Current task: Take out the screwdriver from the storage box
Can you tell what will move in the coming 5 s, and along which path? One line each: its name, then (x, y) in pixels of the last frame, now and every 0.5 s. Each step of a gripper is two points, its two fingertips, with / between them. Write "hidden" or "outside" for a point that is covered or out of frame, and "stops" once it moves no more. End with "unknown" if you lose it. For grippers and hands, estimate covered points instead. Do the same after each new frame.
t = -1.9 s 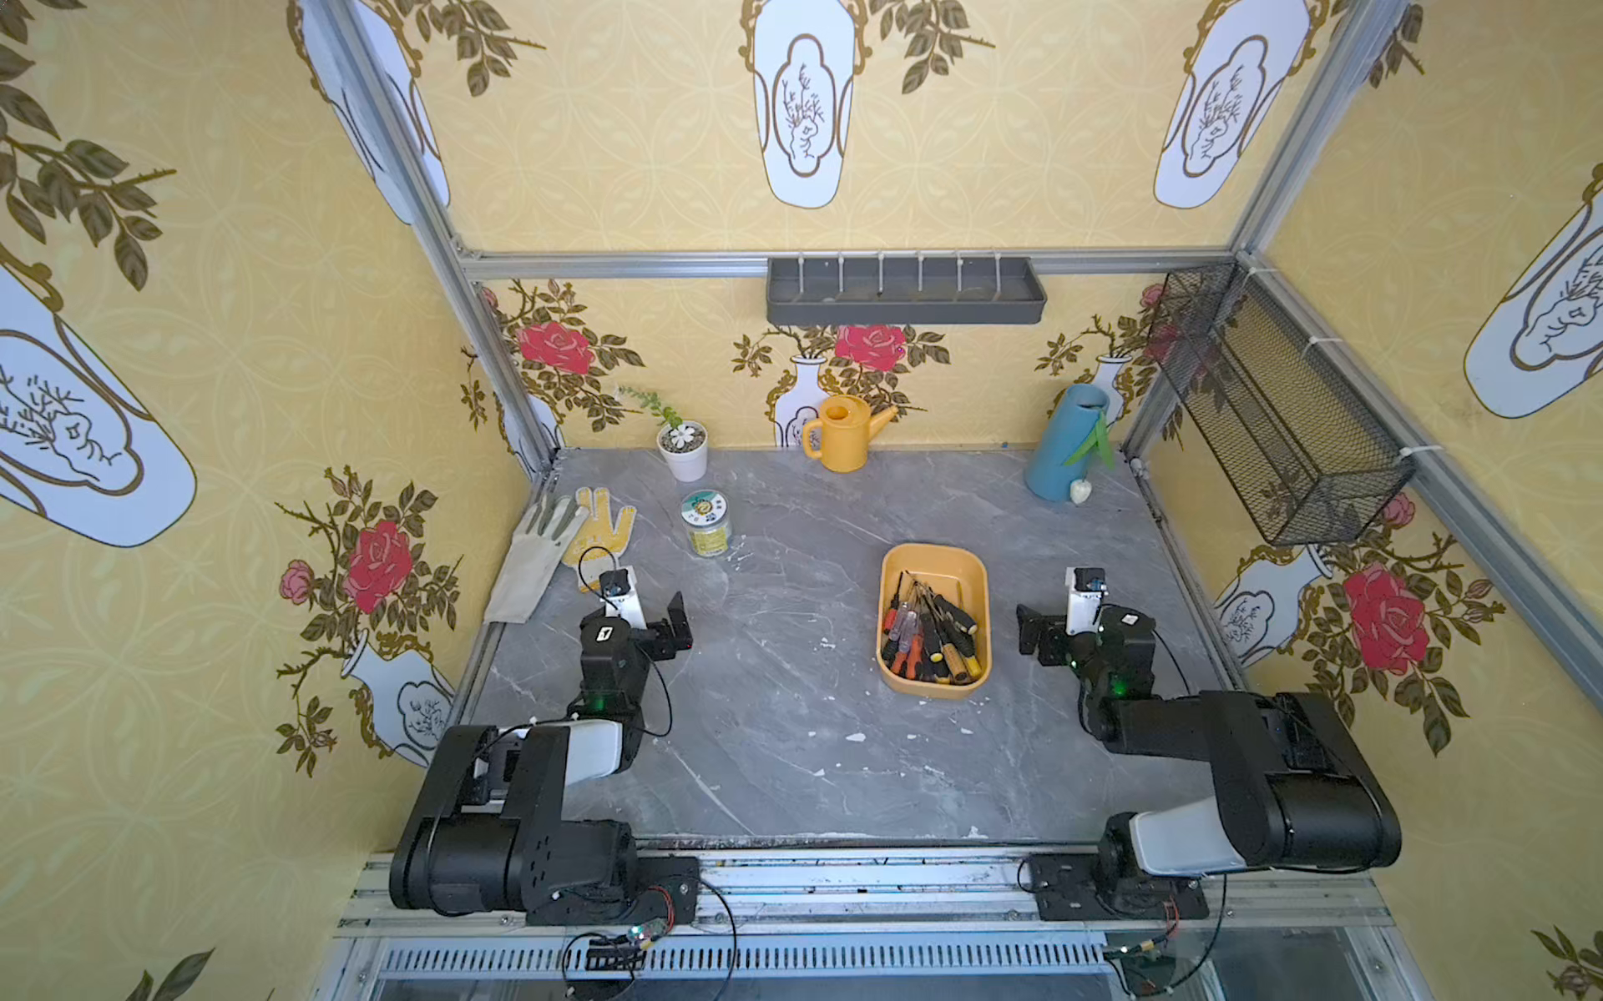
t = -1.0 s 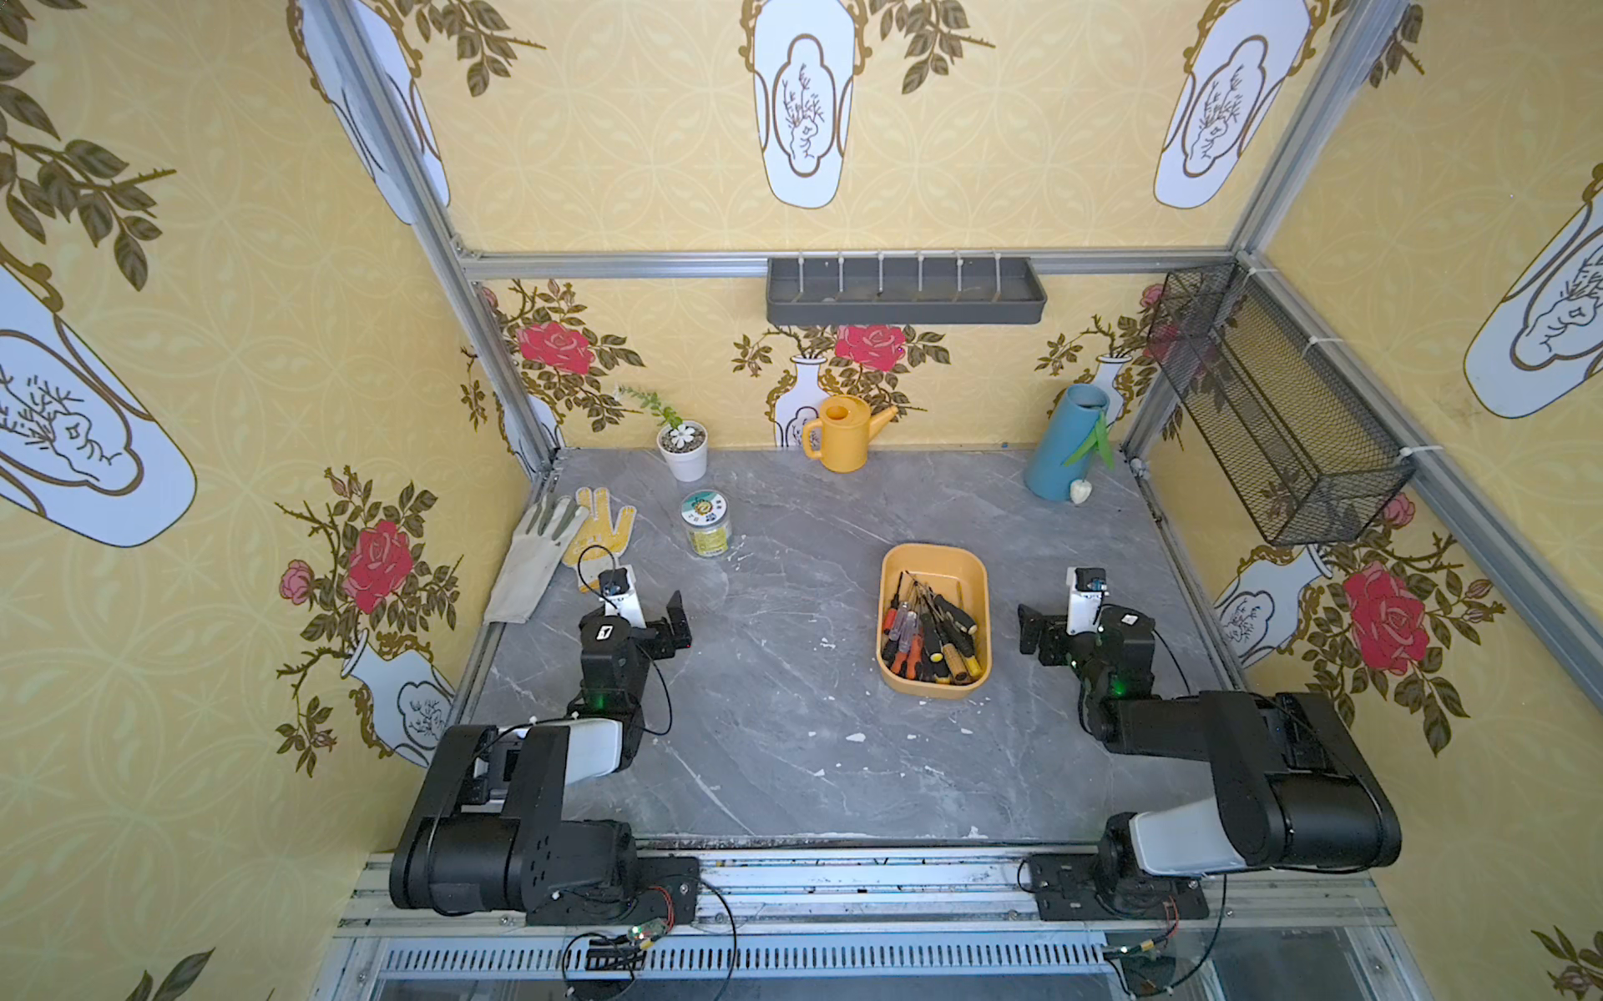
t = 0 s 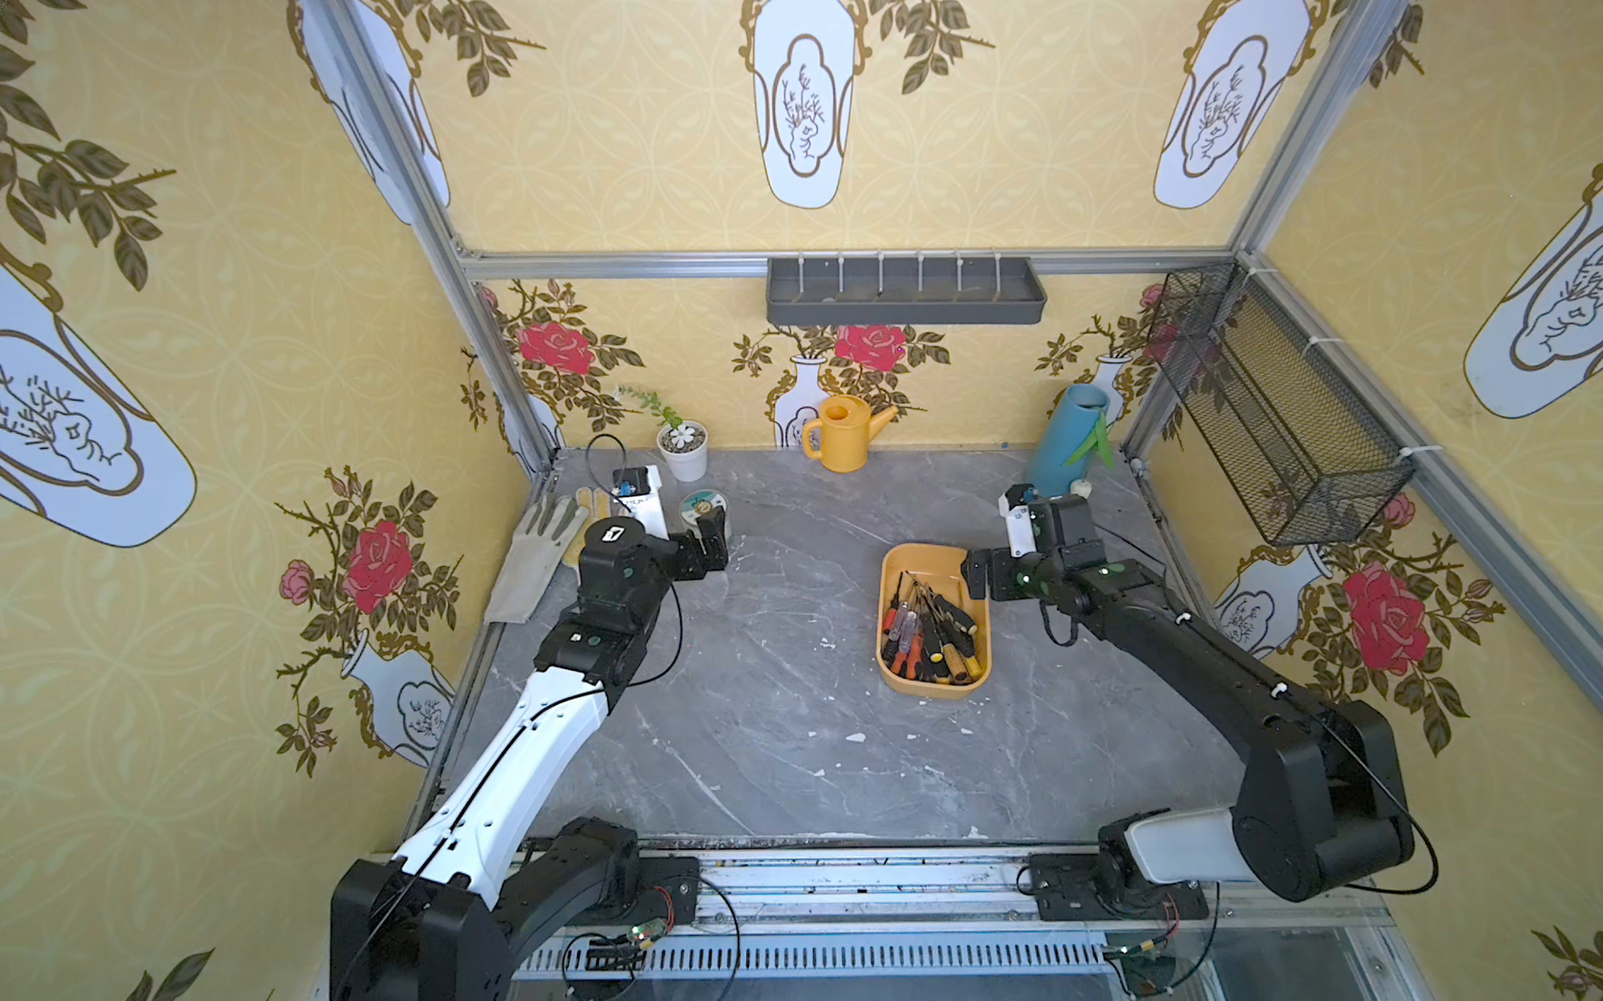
yellow storage box: (934, 618) (934, 618) (934, 618) (937, 618) (904, 618) (844, 616) (837, 616) (836, 616) (829, 619) (817, 623) (812, 625)
black screwdriver with yellow cap: (942, 628) (942, 628) (942, 628) (944, 628) (912, 626) (852, 623) (844, 623) (843, 623) (837, 624) (827, 628) (822, 630)
slim black screwdriver: (949, 621) (949, 621) (949, 621) (952, 621) (919, 621) (859, 618) (852, 618) (851, 619) (845, 621) (835, 625) (829, 626)
orange-handled screwdriver: (947, 643) (947, 643) (947, 643) (949, 643) (917, 643) (857, 638) (849, 638) (848, 639) (842, 641) (832, 645) (825, 648)
black and yellow screwdriver: (932, 633) (932, 633) (932, 633) (934, 633) (902, 633) (842, 631) (834, 631) (833, 631) (827, 634) (817, 638) (812, 640)
robot's left gripper: (656, 515)/(721, 510) (720, 554)/(783, 555) (737, 584)/(798, 581) (742, 590)/(802, 587) (752, 601)/(812, 597) (753, 611)/(812, 607) (761, 612)/(804, 611) (765, 622)/(793, 620) (781, 620)/(786, 619) (768, 625)/(772, 625) (760, 628)/(765, 627)
robot's right gripper: (964, 567)/(1022, 563) (964, 607)/(1015, 611) (971, 602)/(997, 606) (977, 598)/(980, 598) (940, 597)/(944, 597) (879, 590)/(883, 590) (854, 580)/(893, 584) (867, 559)/(911, 554) (853, 591)/(888, 568) (828, 616)/(847, 595) (826, 621)/(839, 605)

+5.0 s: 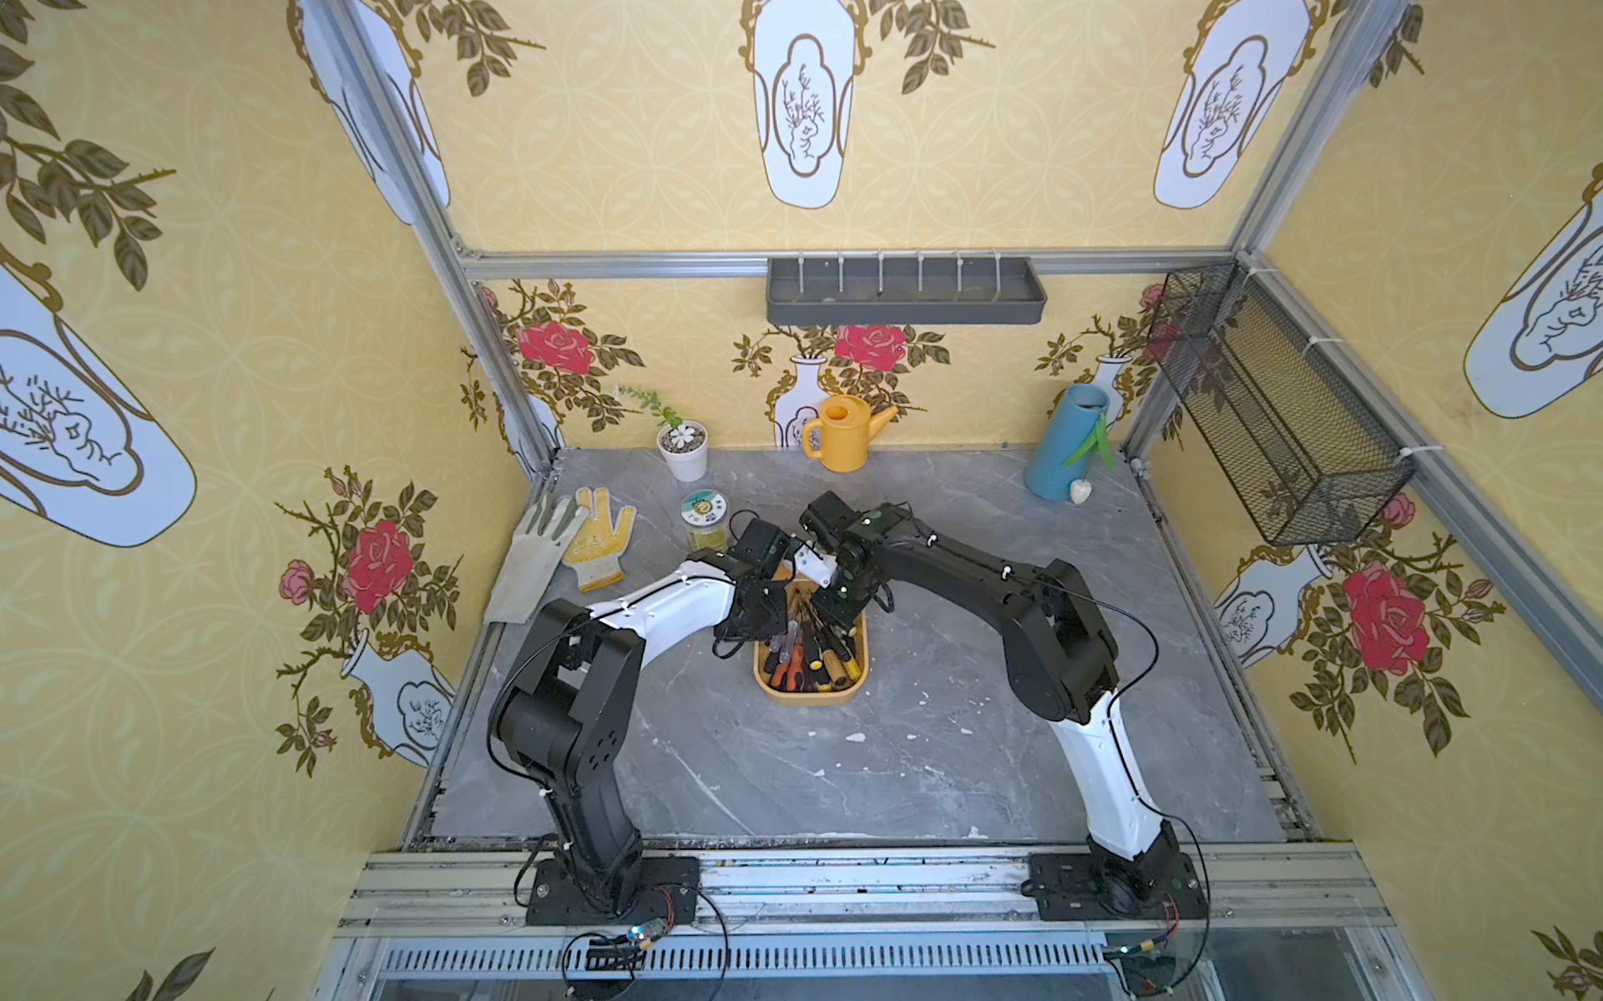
black screwdriver with yellow cap: (822, 631) (822, 631) (841, 617) (882, 589) (924, 560) (945, 616) (937, 635) stops
robot's right gripper: (827, 622)/(840, 606) (823, 627)/(835, 614) (830, 613)/(838, 608) (844, 576)/(855, 572) (907, 555)/(919, 554) (937, 621)/(949, 620) (931, 643)/(943, 642) (924, 646)/(947, 643) (906, 647)/(951, 640) (887, 597)/(936, 584) (821, 584)/(851, 565)

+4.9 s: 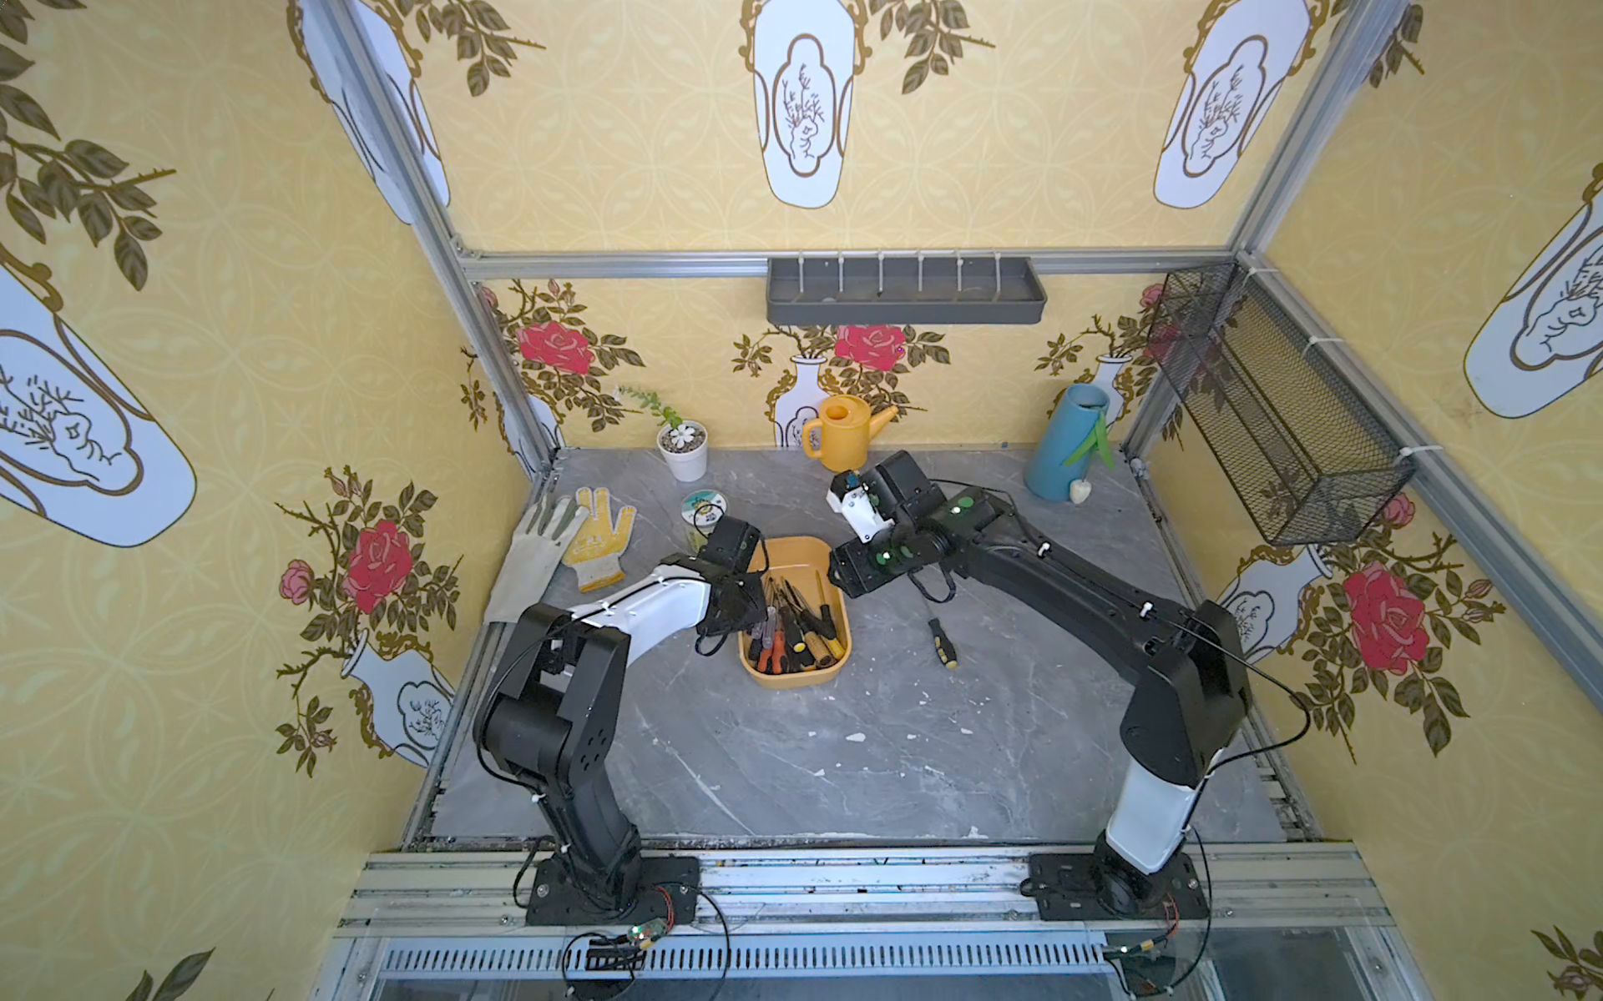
slim black screwdriver: (801, 616) (801, 616) (801, 616) (801, 616) (801, 616) (801, 616) (801, 613) (811, 601) (844, 583) (924, 599) (967, 612)
robot's right gripper: (832, 577)/(868, 558) (801, 611)/(820, 594) (807, 631)/(826, 614) (804, 636)/(824, 622) (807, 629)/(817, 623) (802, 630)/(823, 618) (805, 625)/(815, 621) (815, 615)/(825, 611) (837, 592)/(847, 588) (954, 596)/(965, 594) (965, 631)/(976, 630)

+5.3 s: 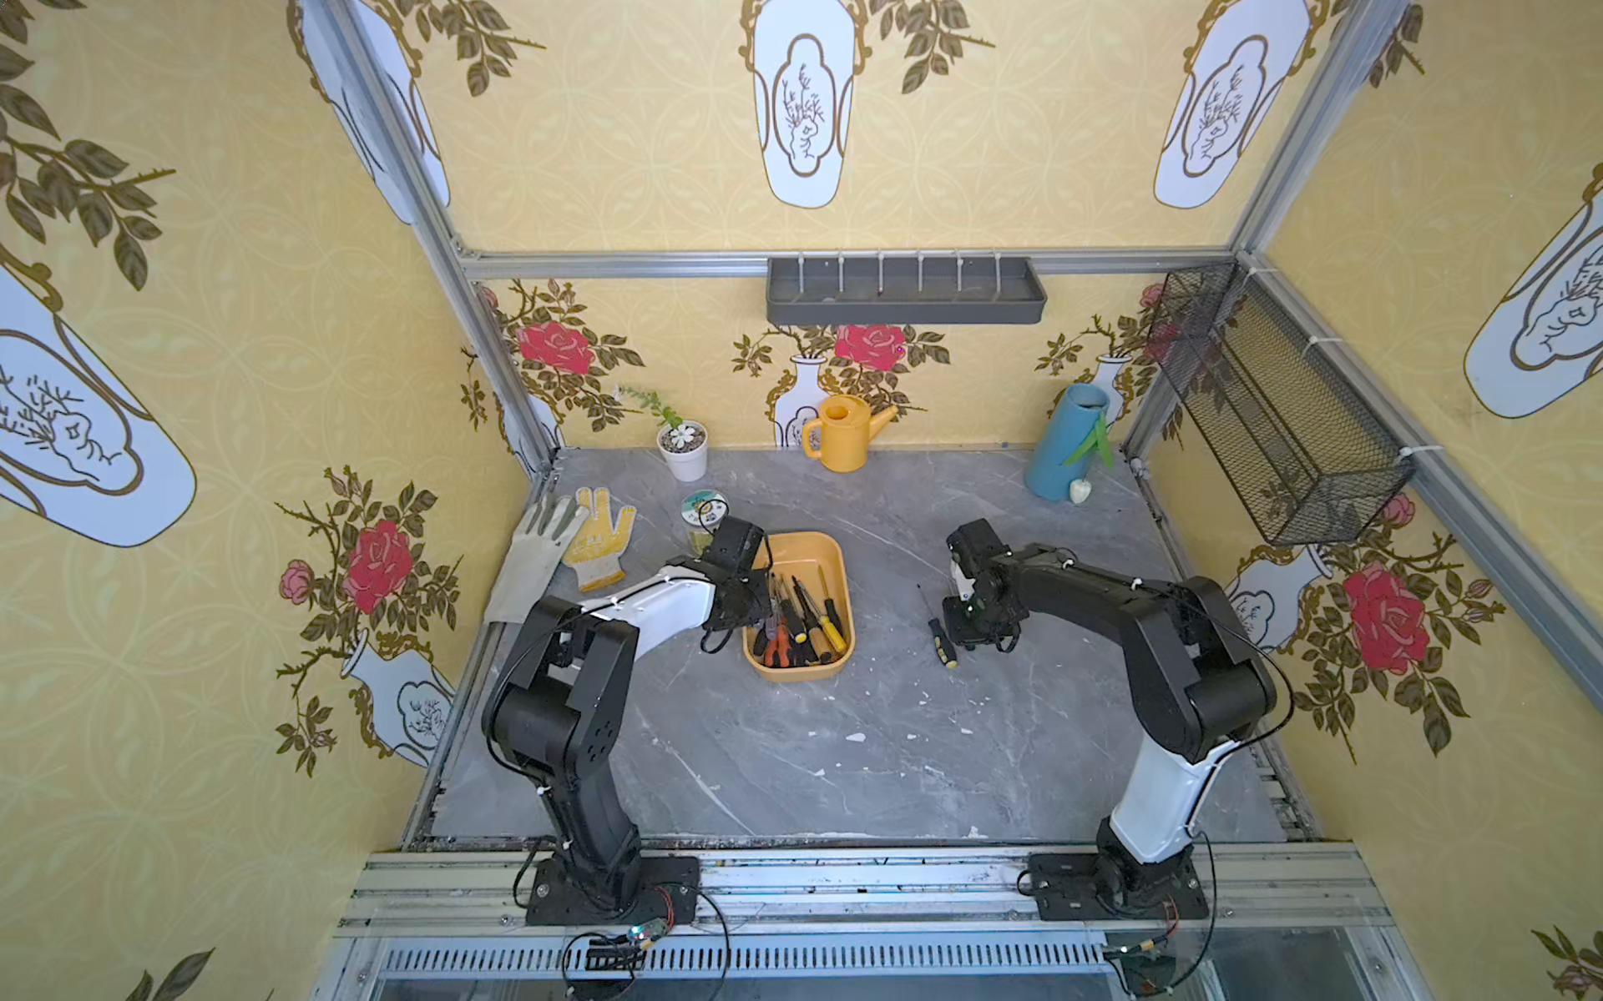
orange-handled screwdriver: (814, 626) (814, 626) (814, 626) (815, 625) (817, 623) (817, 623) (817, 622) (817, 621) (817, 611) (824, 598) (857, 583)
robot's right gripper: (959, 638)/(969, 637) (948, 637)/(977, 635) (951, 627)/(987, 624) (896, 575)/(937, 565) (829, 599)/(864, 586) (806, 640)/(835, 626) (812, 647)/(835, 636) (821, 643)/(834, 637) (816, 632)/(829, 628) (821, 617)/(834, 613) (865, 580)/(878, 577)

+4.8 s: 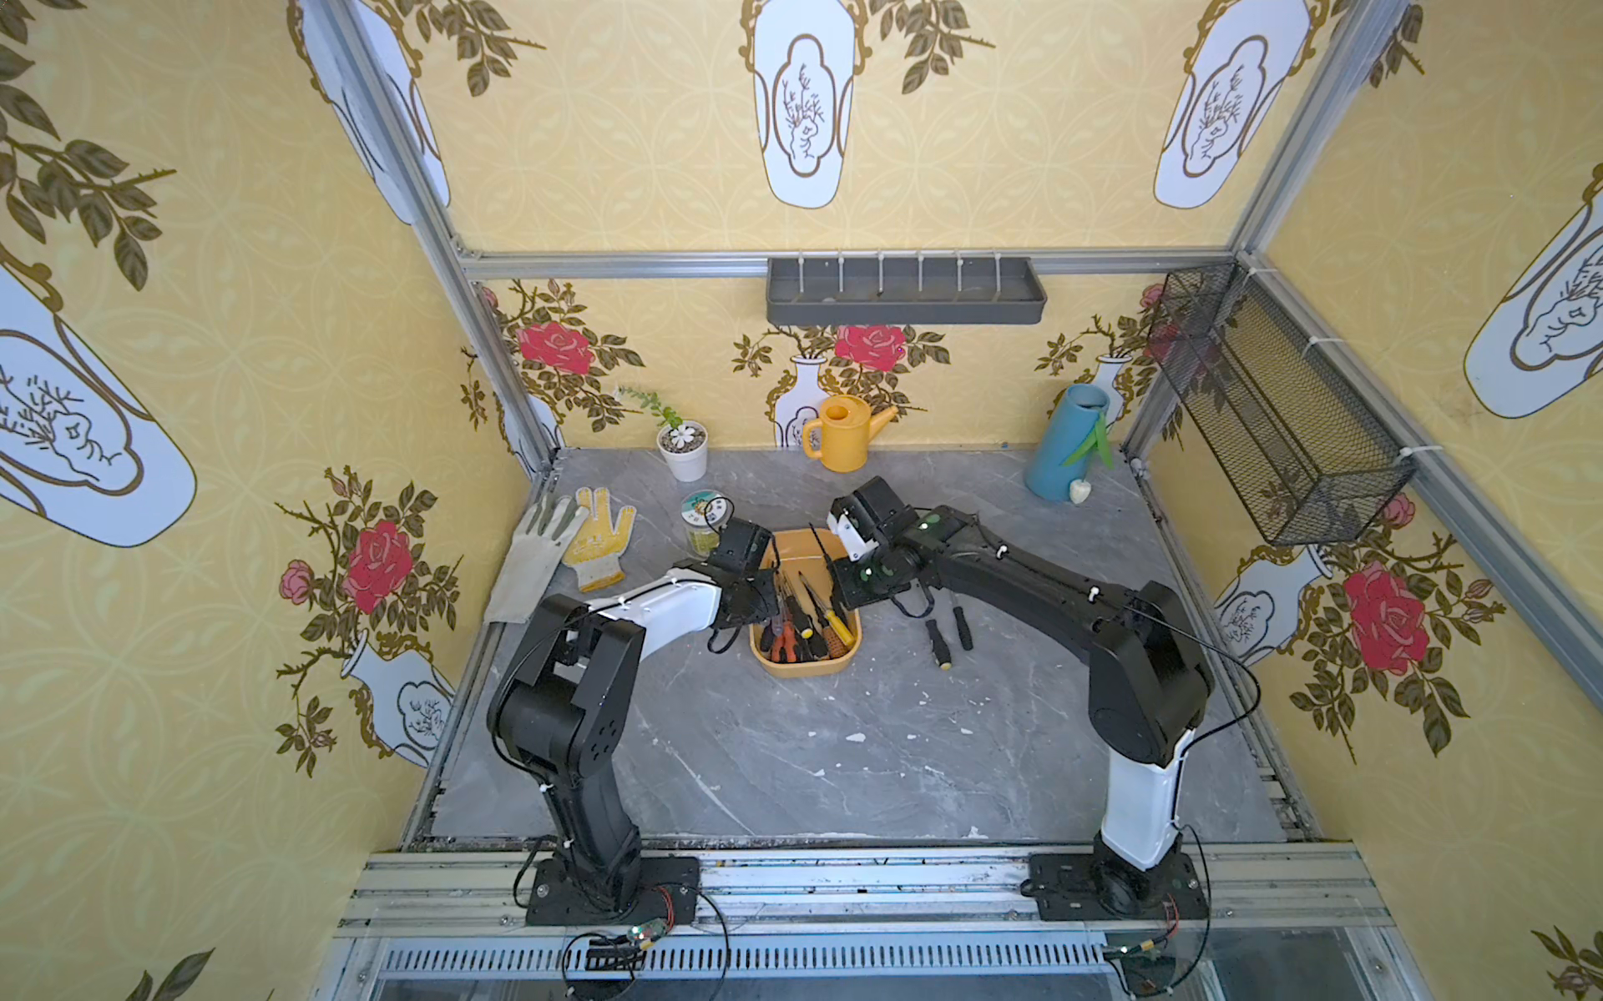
orange-handled screwdriver: (839, 578) (884, 590) (930, 602) (946, 615) stops
robot's right gripper: (836, 594)/(849, 590) (913, 588)/(927, 586) (941, 624)/(955, 622) (944, 633)/(958, 631) (943, 634)/(967, 629) (936, 620)/(961, 615) (884, 582)/(911, 574) (825, 598)/(852, 588) (818, 608)/(848, 597) (832, 597)/(863, 587) (809, 626)/(838, 615)

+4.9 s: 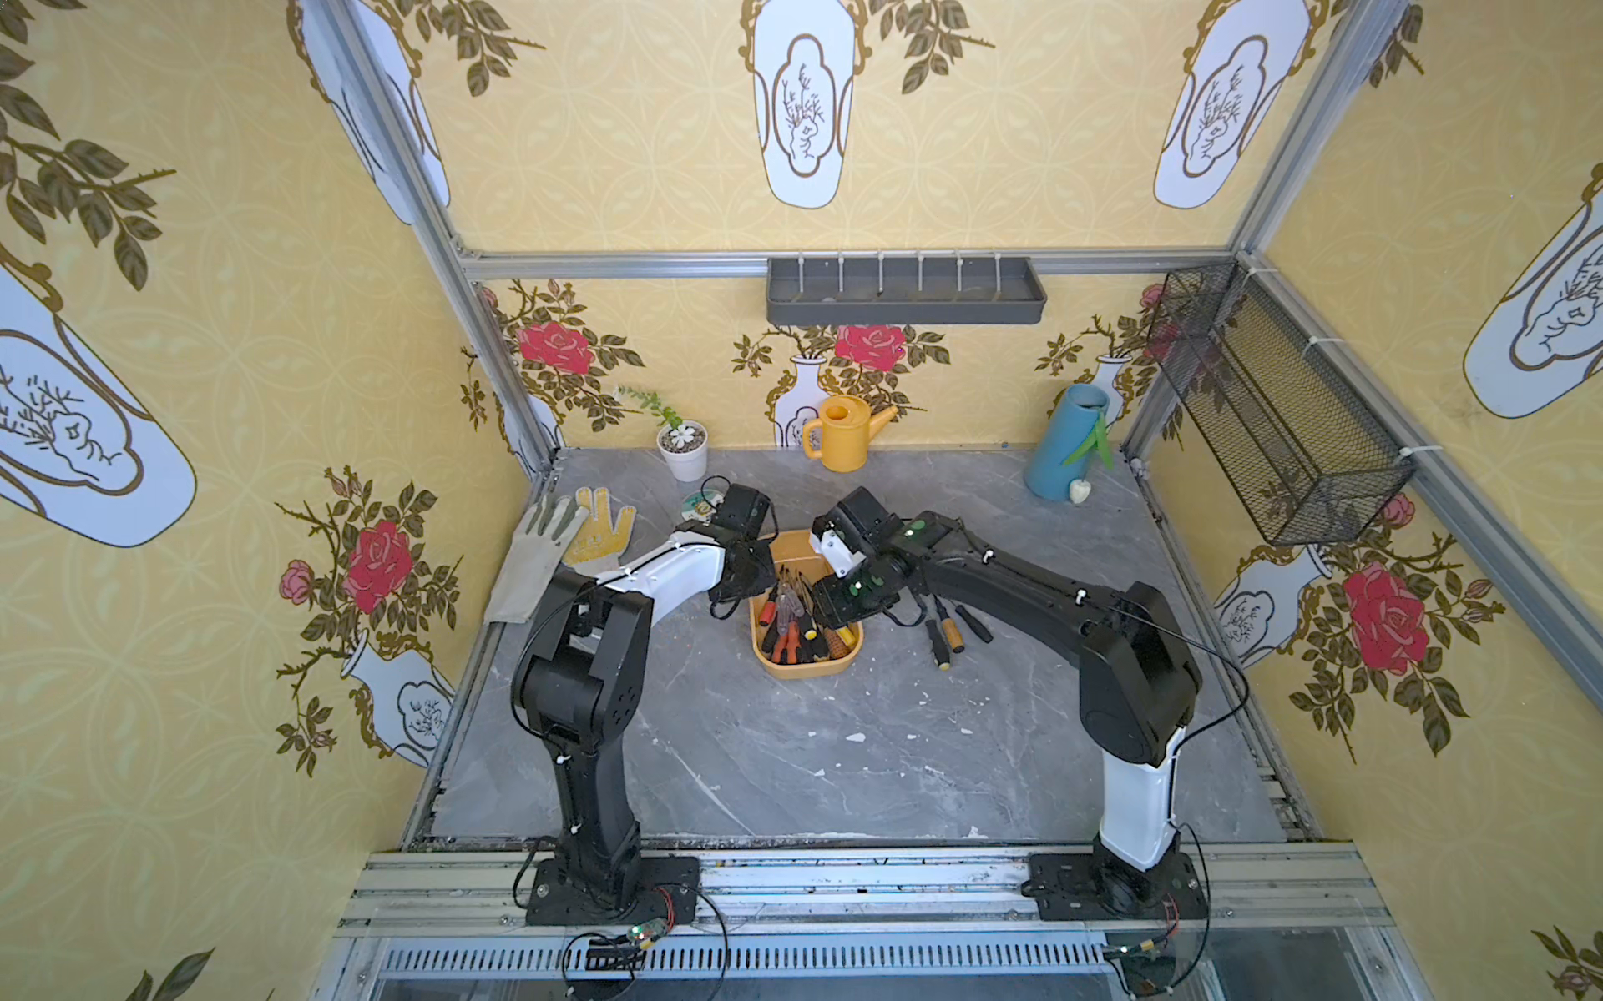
black and yellow screwdriver: (801, 611) (803, 611) (805, 611) (807, 609) (809, 603) (810, 597) (813, 593) (816, 591) (817, 586) (824, 574) (853, 564)
robot's right gripper: (815, 619)/(844, 608) (800, 640)/(828, 628) (802, 638)/(821, 630) (814, 633)/(815, 632) (812, 620)/(814, 619) (816, 604)/(837, 596) (811, 585)/(838, 570) (814, 591)/(833, 571) (817, 599)/(826, 589) (822, 589)/(831, 584) (848, 561)/(858, 557)

